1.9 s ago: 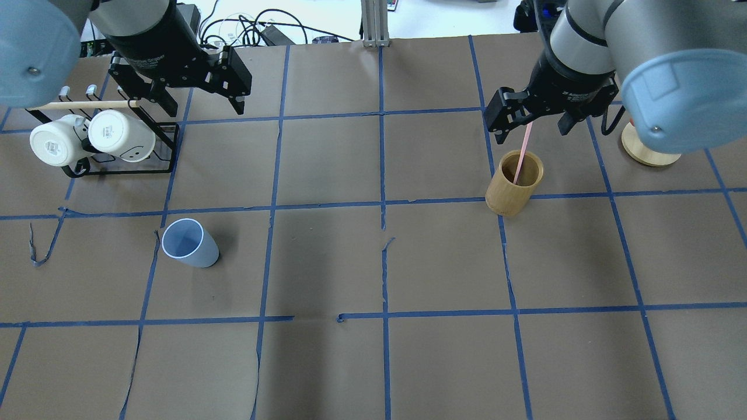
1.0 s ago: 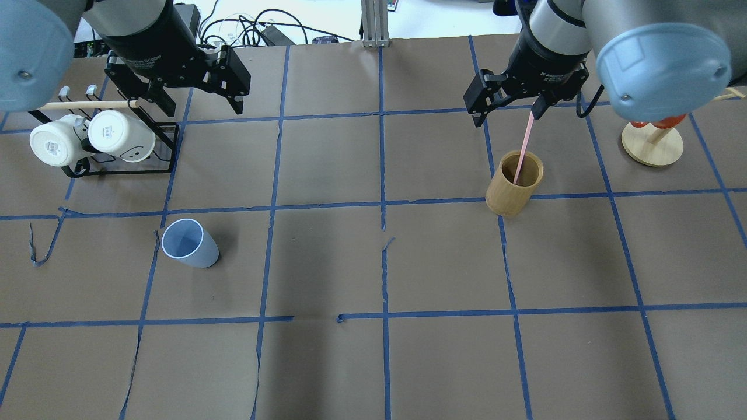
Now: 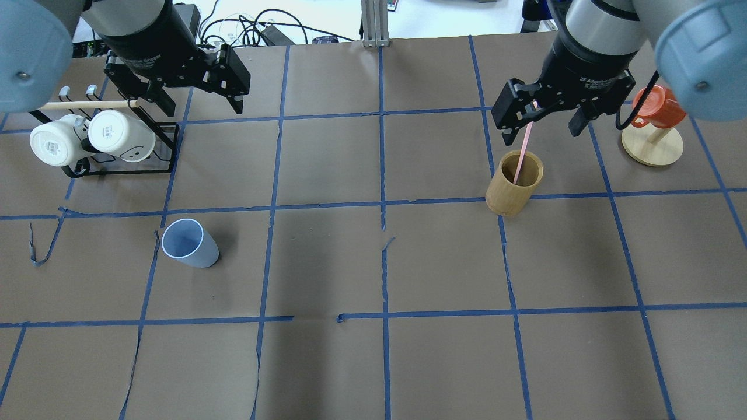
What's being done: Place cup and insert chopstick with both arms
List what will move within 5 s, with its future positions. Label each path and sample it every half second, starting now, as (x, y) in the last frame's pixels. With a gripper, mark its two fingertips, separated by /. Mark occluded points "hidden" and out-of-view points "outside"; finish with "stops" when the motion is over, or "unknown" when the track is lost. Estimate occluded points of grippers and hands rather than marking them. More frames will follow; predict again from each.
light blue cup: (190, 243) (190, 243) (190, 243) (190, 243) (193, 240) (205, 229) (219, 217) (291, 193) (340, 164) (363, 150) (374, 148)
pink chopstick: (523, 152) (523, 152) (523, 152) (523, 152) (523, 152) (523, 152) (523, 152) (523, 152) (523, 152) (525, 145) (530, 134)
robot's left gripper: (176, 112)/(238, 108) (175, 114)/(237, 111) (178, 166)/(231, 163) (184, 234)/(232, 232) (193, 251)/(226, 250) (203, 239)/(205, 239) (234, 210)/(236, 209) (315, 187)/(316, 186) (361, 144)/(363, 143) (392, 143)/(394, 142) (381, 130)/(405, 118)
robot's right gripper: (514, 141)/(575, 133) (523, 123)/(587, 115) (525, 118)/(588, 110) (519, 118)/(577, 111) (514, 120)/(569, 114) (519, 105)/(572, 103) (505, 101)/(553, 103) (503, 119)/(549, 121) (509, 130)/(548, 130) (520, 130)/(535, 131) (529, 125)/(533, 125)

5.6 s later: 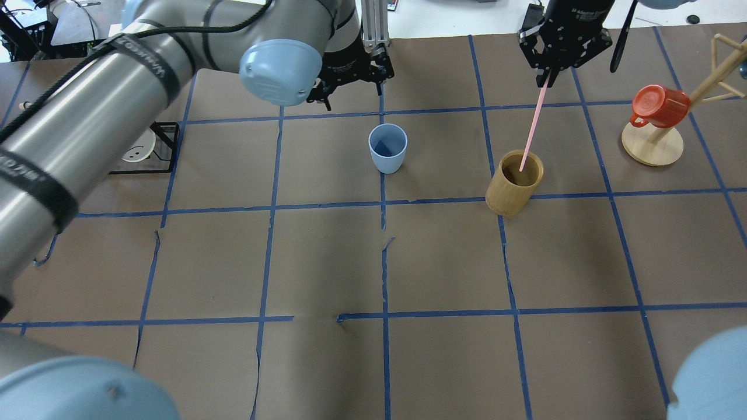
pink chopstick: (535, 121) (482, 87) (423, 80) (399, 83) (393, 113) stops
robot's left gripper: (318, 108)/(366, 95) (252, 136)/(309, 135) (204, 129)/(265, 131) stops
robot's right gripper: (542, 75)/(547, 75) (497, 46)/(502, 46) (426, 56)/(431, 57) (397, 65)/(402, 66) (396, 87)/(401, 88) (395, 95)/(401, 96) (380, 60)/(420, 67) (455, 46)/(502, 56) (520, 48)/(573, 61) (544, 42)/(607, 48) (554, 67)/(618, 72)

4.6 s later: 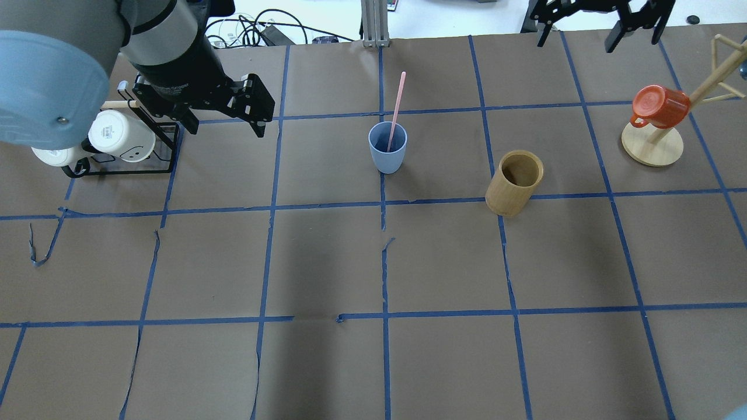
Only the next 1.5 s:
robot's right gripper: (552, 40)/(615, 46) (552, 70)/(617, 73) (516, 101)/(580, 92) (508, 103)/(570, 94)

